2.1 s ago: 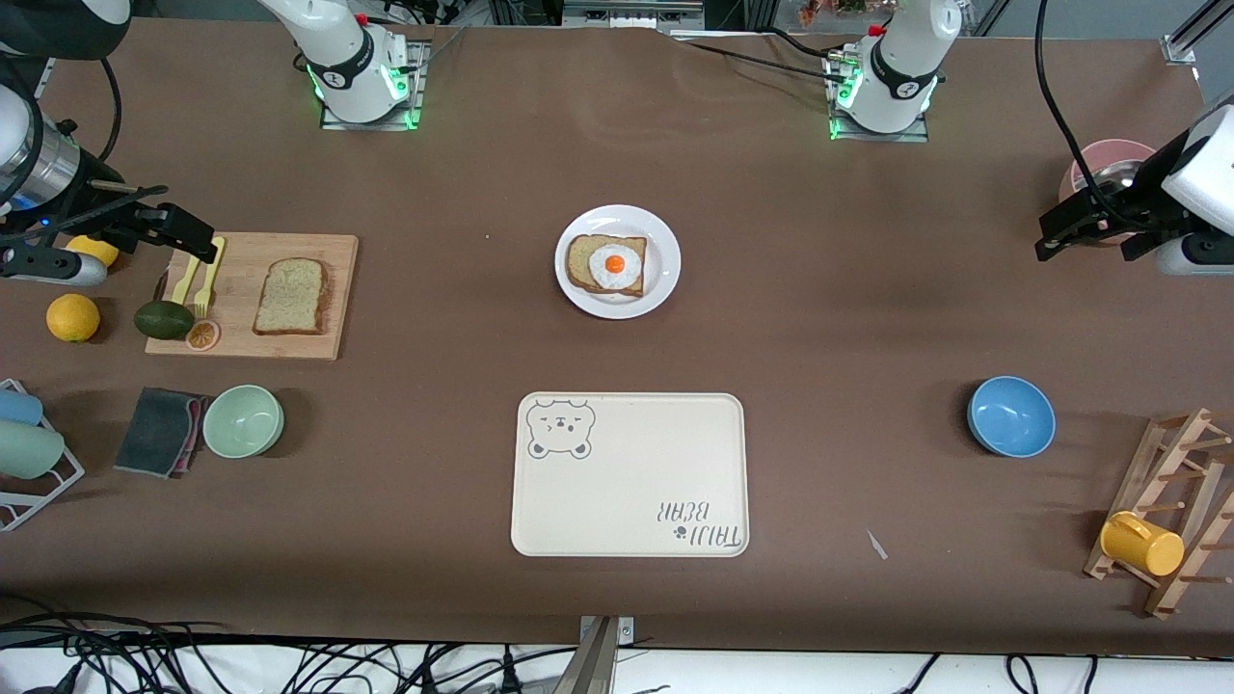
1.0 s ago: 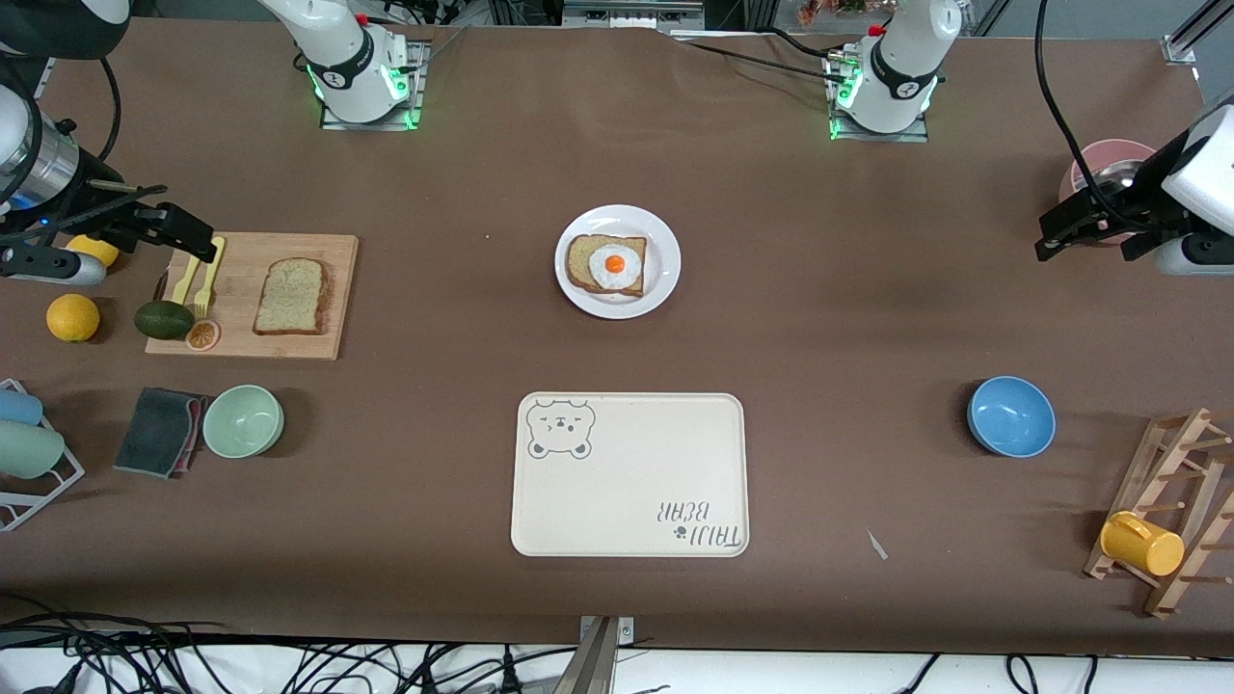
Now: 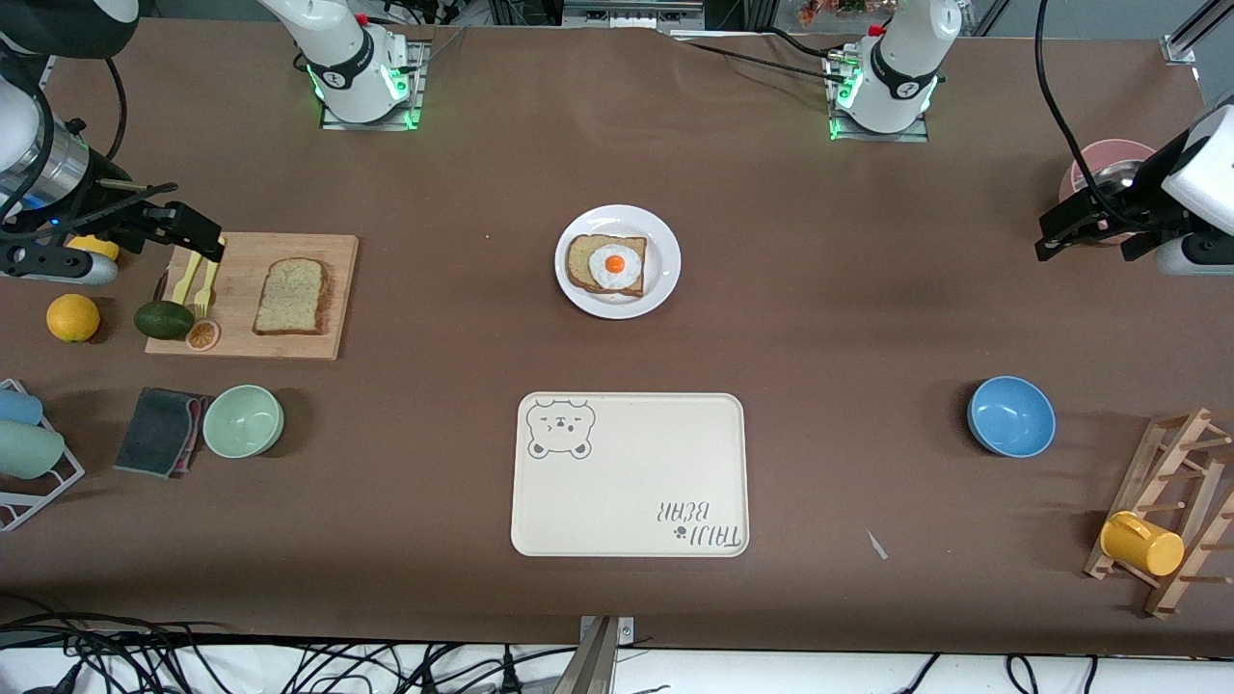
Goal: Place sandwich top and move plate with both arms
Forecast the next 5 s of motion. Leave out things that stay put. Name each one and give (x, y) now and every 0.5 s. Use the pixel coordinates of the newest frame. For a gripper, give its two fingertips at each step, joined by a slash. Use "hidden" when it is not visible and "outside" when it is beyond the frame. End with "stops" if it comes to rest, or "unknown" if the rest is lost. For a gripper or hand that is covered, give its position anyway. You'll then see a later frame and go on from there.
robot's right gripper: (145, 247)/(217, 255) (144, 247)/(216, 255) (148, 250)/(219, 258) (156, 257)/(227, 264) (219, 270)/(281, 276) (281, 269)/(334, 275) (296, 283)/(343, 292) (308, 287)/(337, 293) (311, 289)/(334, 294) (319, 292)/(323, 293) (319, 293)/(321, 293)

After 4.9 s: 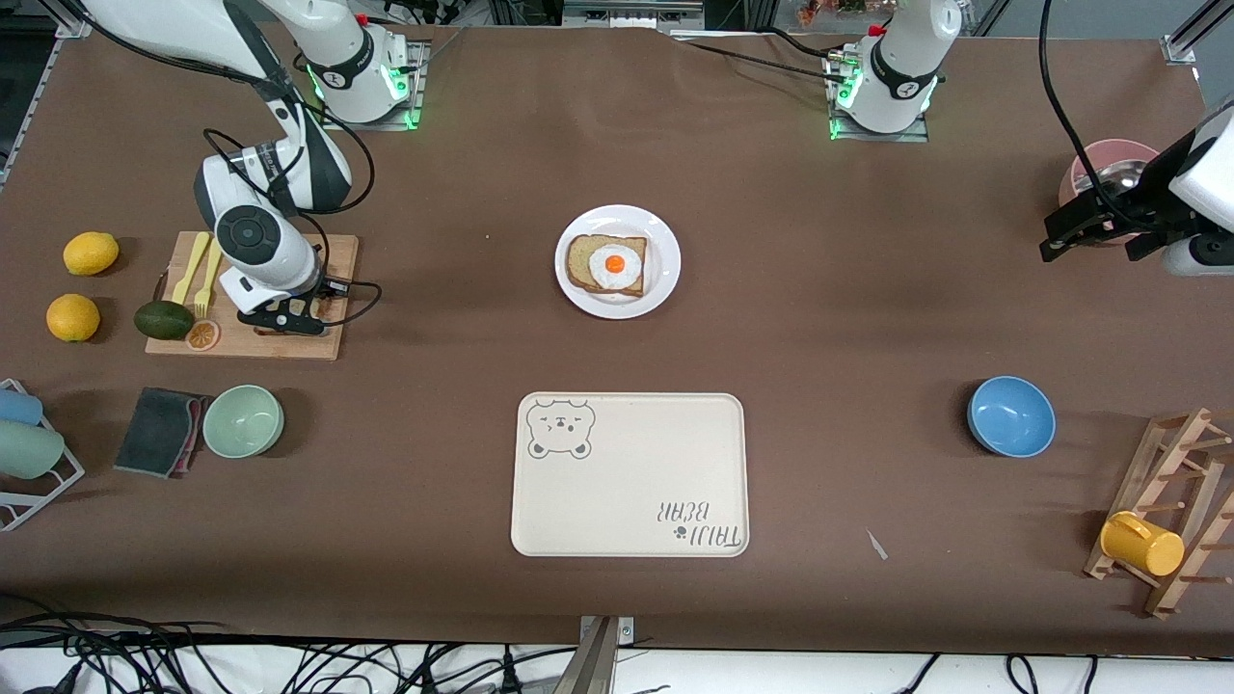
plain bread slice: (291, 297) (280, 312) (267, 327) (377, 317) (468, 299) (550, 278) (593, 263) (603, 255) (612, 260) stops
robot's left gripper: (1046, 253)/(1125, 253) (1045, 252)/(1124, 252) (1045, 252)/(1124, 252) (1044, 252)/(1124, 252) (1044, 252)/(1123, 251) (1044, 250)/(1123, 250) (1044, 250)/(1123, 250) (1044, 250)/(1123, 250) (1044, 249)/(1123, 249) (1044, 250)/(1123, 249) (1007, 271)/(1077, 270)
robot's right gripper: (319, 293)/(321, 293) (303, 297)/(305, 297) (287, 299)/(289, 299) (388, 286)/(391, 286) (497, 249)/(500, 249) (592, 236)/(595, 237) (624, 229)/(626, 230) (624, 232)/(627, 233) (621, 238)/(635, 241) (601, 247)/(650, 258) (510, 271)/(569, 285)

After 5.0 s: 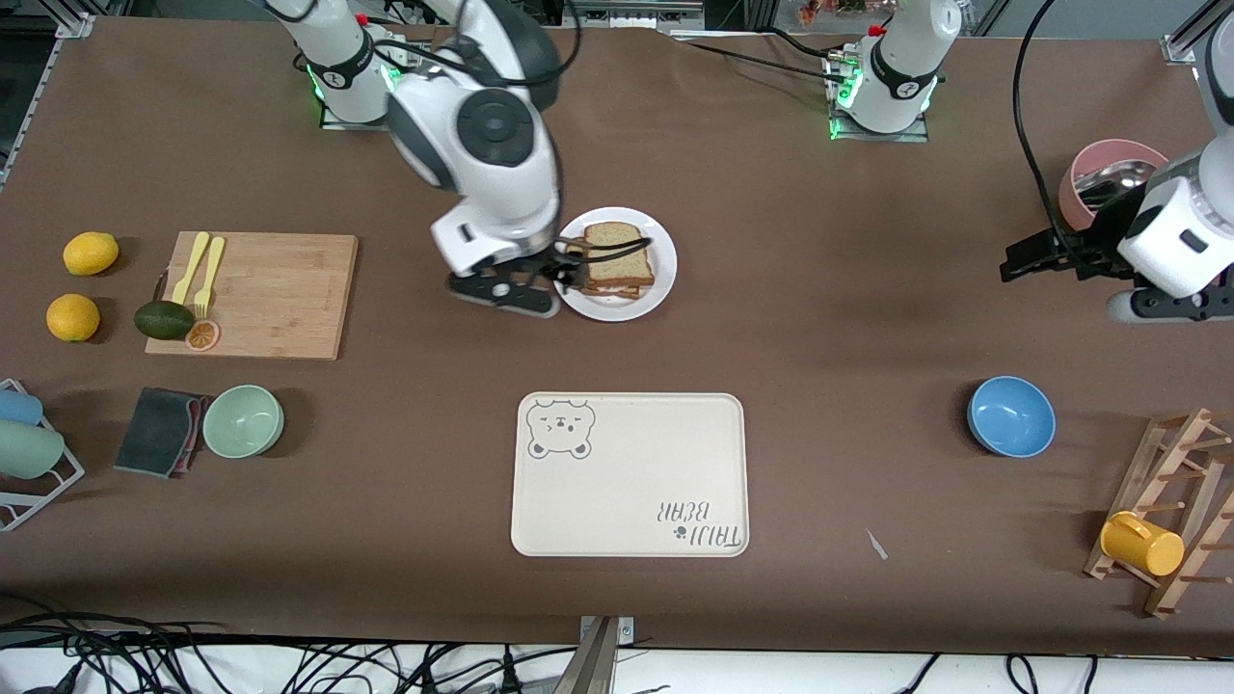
robot's left gripper: (1005, 272)/(1075, 271) (977, 305)/(1043, 304) (917, 331)/(972, 328) (860, 337)/(904, 333) (840, 344)/(882, 341) (805, 323)/(839, 327) (743, 290)/(771, 301) (680, 268)/(709, 280) (659, 258)/(686, 273) stops
robot's right gripper: (504, 273)/(564, 287) (389, 314)/(449, 334) (284, 313)/(351, 325) (221, 304)/(291, 314) (200, 301)/(268, 306) (140, 274)/(209, 278) (143, 251)/(213, 259) (115, 256)/(188, 267) (105, 258)/(178, 270) (127, 268)/(197, 277) (135, 268)/(205, 277)

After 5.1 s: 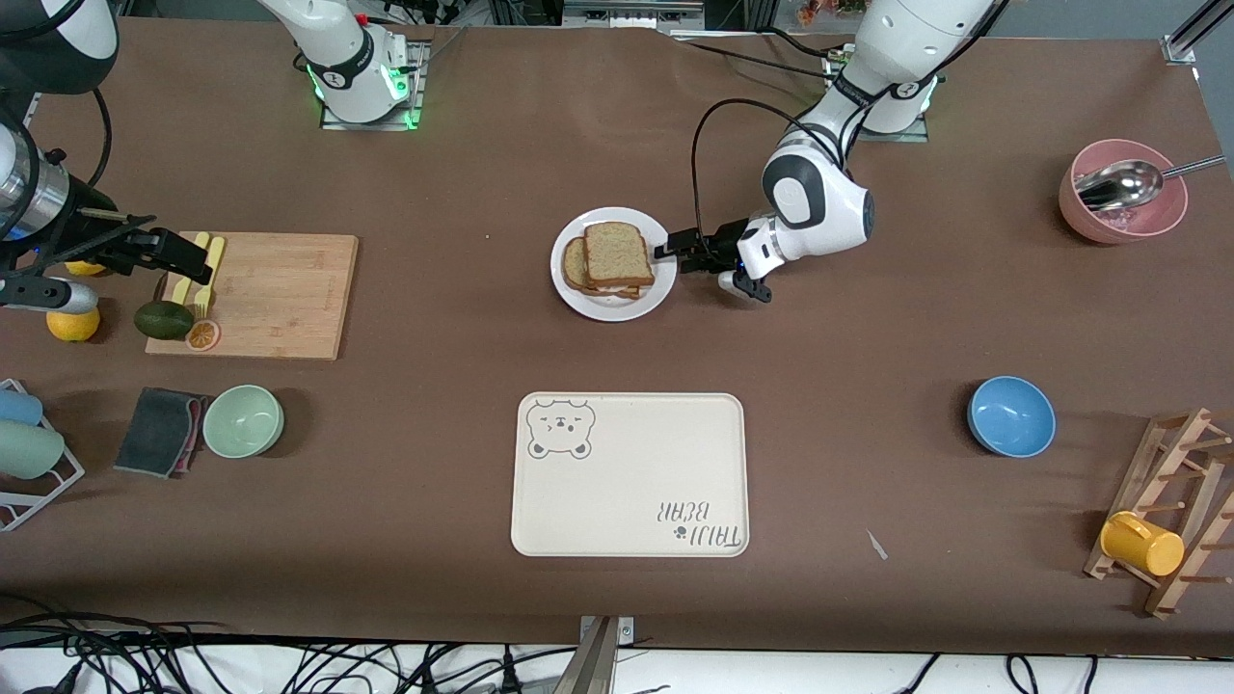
plain bread slice: (617, 254) (617, 254) (617, 254) (617, 254) (611, 261) (609, 275) (613, 297) (618, 321) (619, 345) (621, 391) (629, 452)
white plate: (613, 264) (613, 264) (613, 264) (611, 264) (608, 271) (607, 284) (611, 306) (615, 330) (615, 354) (619, 401) (627, 459)
bread slice with fried egg: (602, 268) (602, 268) (602, 268) (602, 268) (597, 273) (596, 287) (599, 310) (604, 335) (604, 360) (607, 407) (617, 469)
robot's left gripper: (655, 254)/(679, 267) (657, 258)/(672, 265) (660, 260)/(667, 263) (662, 261)/(665, 262) (658, 264)/(660, 265) (657, 273)/(658, 273) (661, 291)/(663, 291) (667, 311)/(669, 312) (668, 333)/(669, 334) (671, 375)/(672, 375) (676, 430)/(677, 430)

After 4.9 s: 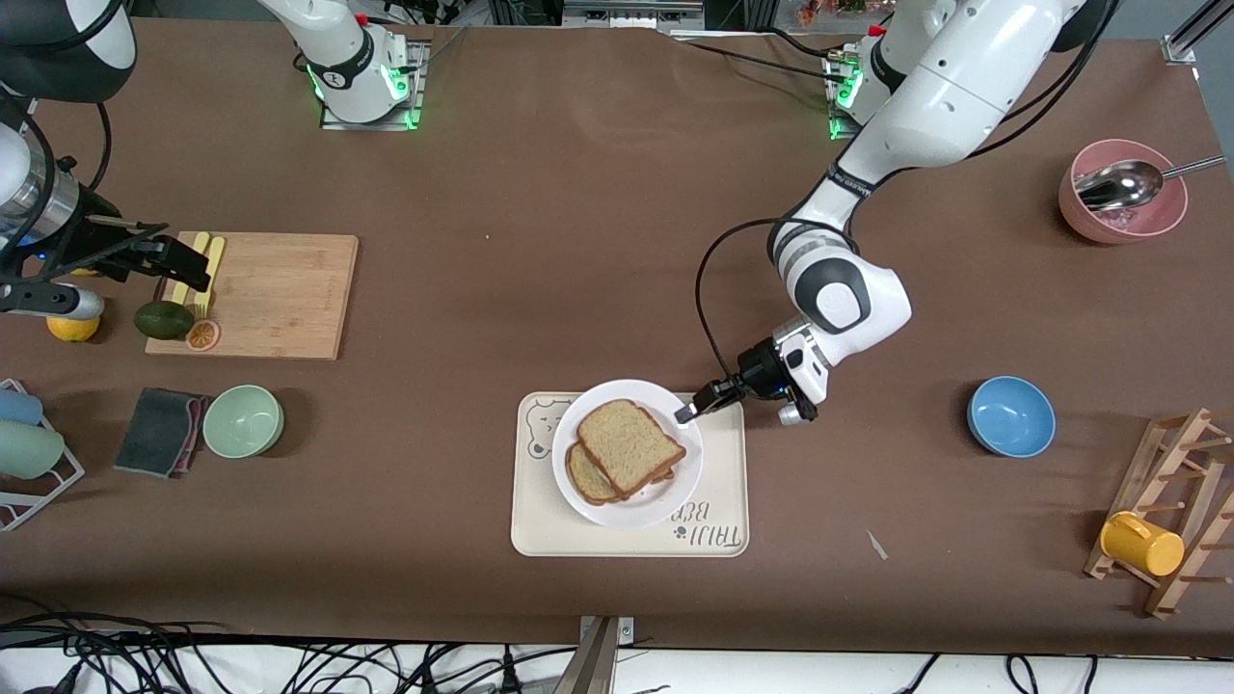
plain bread slice: (629, 445) (630, 470) (632, 482) stops
white plate: (627, 453) (628, 478) (629, 491) stops
bread slice with fried egg: (617, 463) (618, 486) (620, 499) stops
robot's left gripper: (676, 420)/(677, 420) (674, 446)/(675, 446) (674, 450)/(678, 449) (677, 454)/(685, 451) (684, 455)/(694, 451) (709, 448)/(727, 442) (718, 449)/(738, 445) (723, 444)/(748, 439) (746, 429)/(775, 422) (794, 415)/(835, 406) (860, 385)/(913, 378)

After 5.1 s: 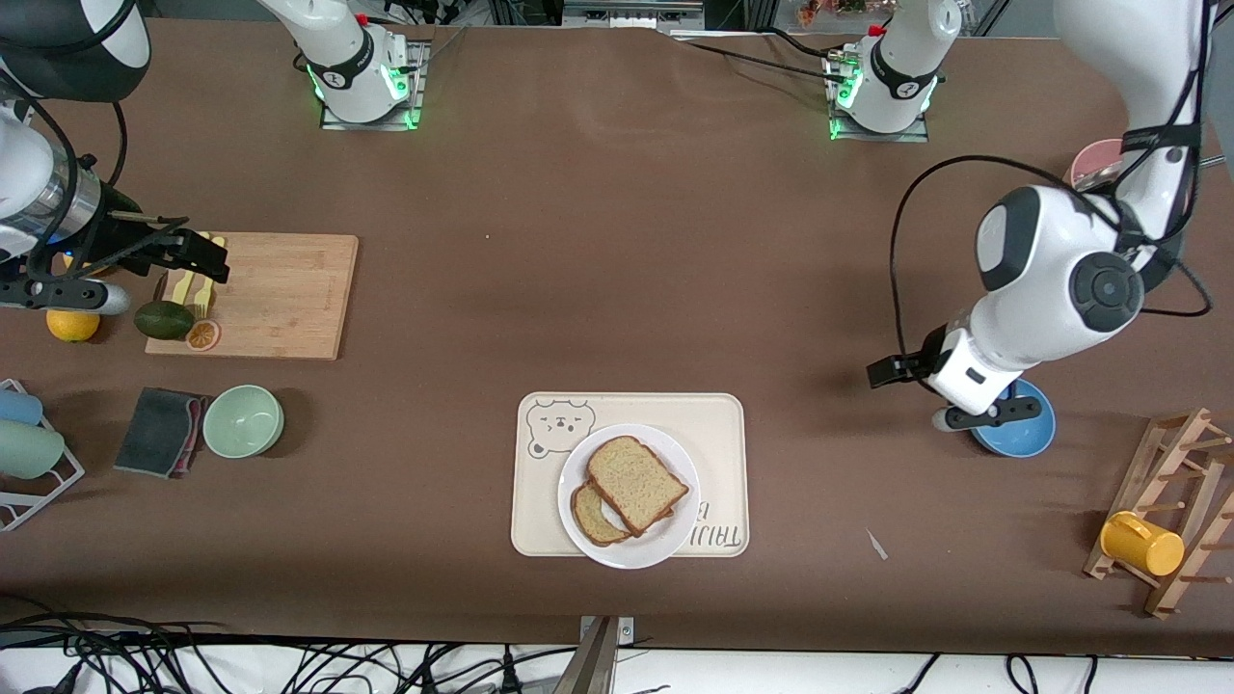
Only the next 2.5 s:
robot's left gripper: (874, 380)/(930, 373) (949, 348)/(1013, 338) (1048, 316)/(1120, 298) (1068, 276)/(1143, 256) (1080, 262)/(1156, 247) (1063, 256)/(1140, 243)

